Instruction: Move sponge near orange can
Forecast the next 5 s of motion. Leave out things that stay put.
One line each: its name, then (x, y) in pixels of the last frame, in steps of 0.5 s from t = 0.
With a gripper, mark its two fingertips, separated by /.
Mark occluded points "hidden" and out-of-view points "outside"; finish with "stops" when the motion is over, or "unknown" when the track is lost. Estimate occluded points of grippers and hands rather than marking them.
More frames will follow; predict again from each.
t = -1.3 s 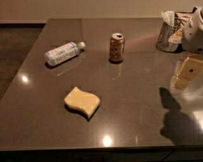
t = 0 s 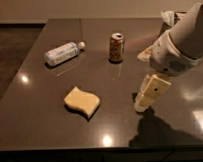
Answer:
yellow sponge: (82, 101) (82, 101) (82, 101) (82, 101) (82, 101) (84, 98) (86, 94) (92, 87) (105, 75) (117, 68) (122, 66)
robot gripper: (139, 109)/(139, 57) (112, 116)/(118, 65) (92, 122)/(103, 72) (85, 124)/(96, 76) (81, 125)/(92, 78) (84, 117)/(93, 81) (88, 108)/(95, 85) (94, 97)/(99, 82) (106, 85)/(110, 71) (117, 77)/(121, 64) (122, 74)/(126, 62)

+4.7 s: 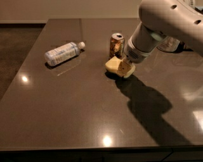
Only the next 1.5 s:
robot gripper: (120, 75)/(124, 63) (122, 75)/(126, 62) (119, 78)/(128, 61) (117, 81)/(129, 59)

